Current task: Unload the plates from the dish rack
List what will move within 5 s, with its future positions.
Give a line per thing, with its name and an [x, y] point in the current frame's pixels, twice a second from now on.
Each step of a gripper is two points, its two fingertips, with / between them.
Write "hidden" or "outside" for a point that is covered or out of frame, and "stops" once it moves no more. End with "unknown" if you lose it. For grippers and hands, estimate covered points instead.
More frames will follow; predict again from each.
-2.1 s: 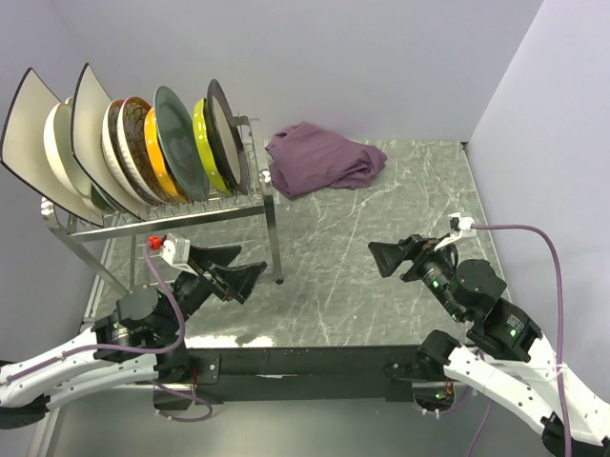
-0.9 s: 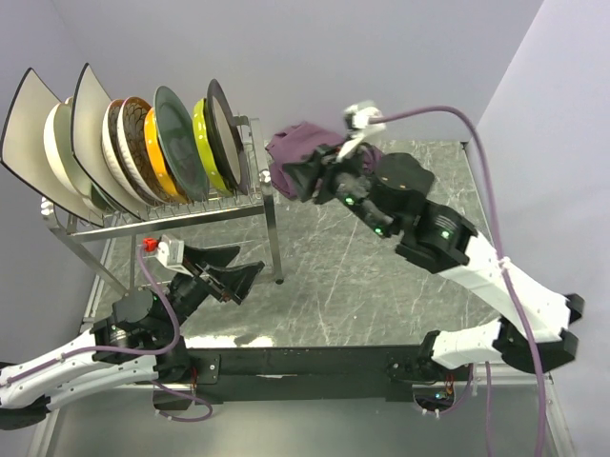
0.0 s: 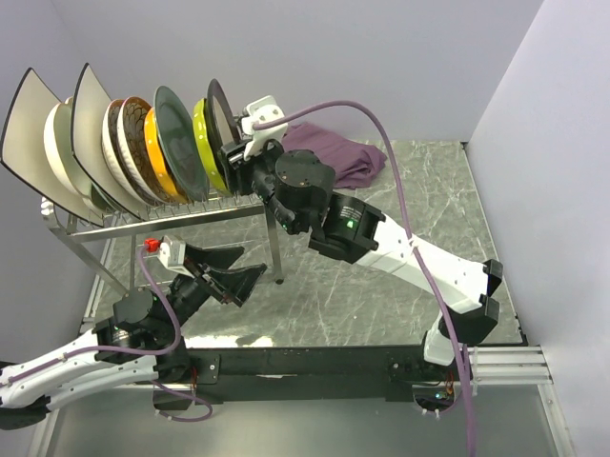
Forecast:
robot's left gripper: [244, 248]/[265, 263] [245, 249]/[267, 264] [245, 249]/[267, 264] [247, 249]/[269, 264] [248, 249]/[270, 264] [250, 249]/[273, 264] [251, 250]/[274, 265] stops
robot's right gripper: [221, 150]/[242, 140] [217, 147]/[235, 139] [216, 147]/[229, 142] [216, 145]/[227, 141] [228, 144]/[228, 144] [228, 144]/[229, 143] [229, 143]/[230, 142] [229, 143]/[230, 142] [228, 143]/[229, 142] [228, 138]/[230, 137] [234, 122]/[236, 121]

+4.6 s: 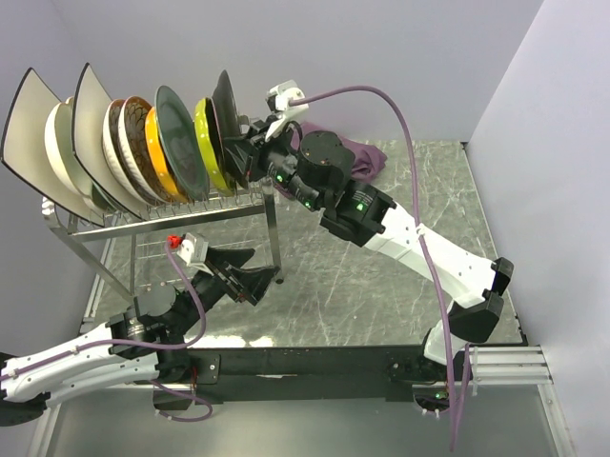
dark-rimmed cream plate: [230, 130] [231, 127] [232, 124] [233, 124] [235, 128] [236, 131] [236, 130] [237, 129] [238, 127] [236, 119] [236, 117]
robot's right gripper: [228, 136]/[230, 135] [234, 121]/[236, 120] [233, 122]/[235, 121] [233, 123]/[235, 122] [233, 129]/[236, 127] [232, 127]/[241, 122] [223, 124]/[238, 119] [230, 121]/[230, 121] [232, 117]/[234, 117] [231, 111]/[232, 110] [229, 106]/[231, 105]

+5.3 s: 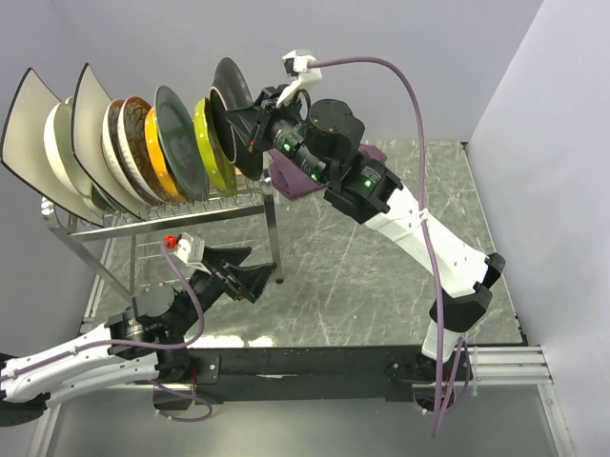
dark-rimmed cream plate: [236, 119] [237, 111] [240, 100] [239, 96] [249, 85] [313, 70] [401, 138] [427, 159] [430, 163] stops
robot's left gripper: [251, 248]/[275, 262] [251, 248]/[275, 262] [251, 248]/[275, 262] [251, 248]/[275, 262] [251, 248]/[276, 262] [251, 248]/[276, 262] [252, 251]/[273, 269] [260, 257]/[278, 277] stops
robot's right gripper: [230, 109]/[232, 109] [231, 103]/[233, 102] [236, 94]/[238, 94] [234, 93]/[236, 93] [239, 82]/[241, 81] [314, 64]/[316, 63] [393, 139]/[395, 138] [399, 162]/[400, 161] [409, 168]/[410, 167] [409, 167]/[414, 161] [405, 176]/[414, 163]

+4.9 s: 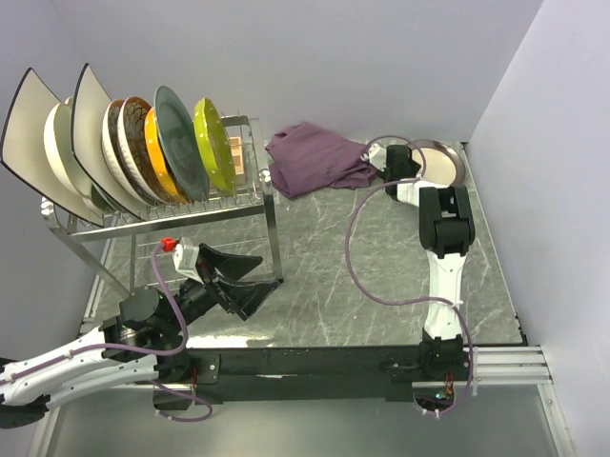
robot's left gripper: [262, 258]/[278, 280] [261, 257]/[277, 278] [260, 257]/[278, 276] [250, 251]/[270, 270] stops
robot's right gripper: [406, 175]/[415, 163] [378, 173]/[391, 158] [380, 110]/[403, 110] [322, 149]/[339, 137] [235, 161]/[253, 150] [202, 153]/[220, 141] [197, 149]/[214, 139] [196, 148]/[208, 142] [198, 144]/[198, 144] stops

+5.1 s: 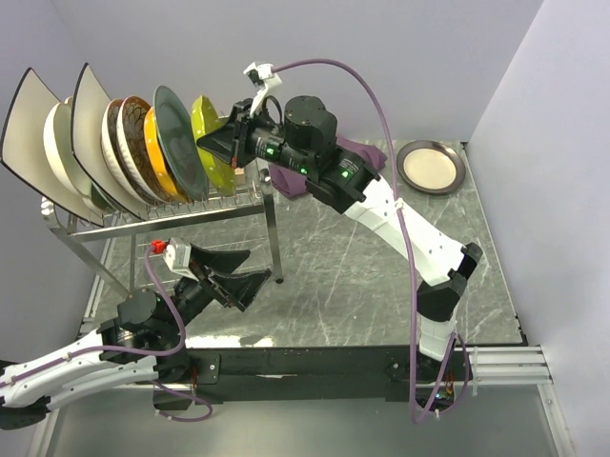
lime green dotted plate: [213, 146] [214, 140] [204, 131] [215, 110] [307, 105] [376, 174] [346, 224] [329, 216] [327, 212] [324, 218] [325, 216]
robot's right gripper: [199, 140]/[199, 140] [202, 131]/[202, 131] [199, 124]/[199, 124] [203, 104]/[203, 104] [317, 72]/[317, 72] [355, 170]/[355, 170] [318, 210]/[318, 210] [303, 198]/[303, 198] [298, 196]/[299, 196] [292, 203]/[296, 204] [302, 192]/[312, 194]

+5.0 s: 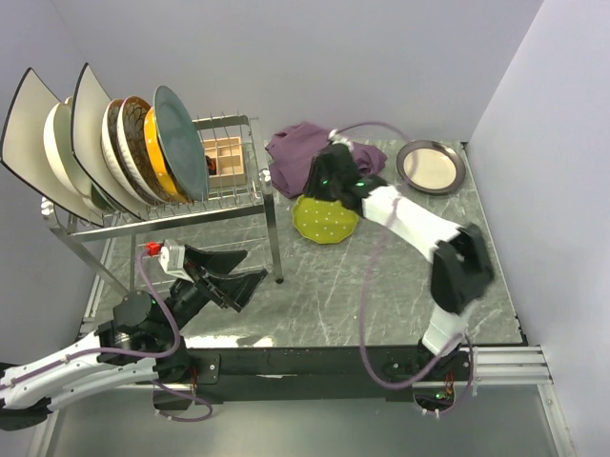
robot's left gripper: [246, 252]/[266, 269] [248, 250]/[270, 265] [244, 250]/[268, 262] [236, 251]/[256, 261] stops
robot's right gripper: [305, 188]/[316, 190] [302, 157]/[334, 155] [210, 151]/[248, 135] [168, 167]/[200, 150] [167, 156]/[196, 142] [172, 156]/[195, 146] [179, 152]/[198, 145] [180, 152]/[194, 148] [184, 152]/[184, 152] stops

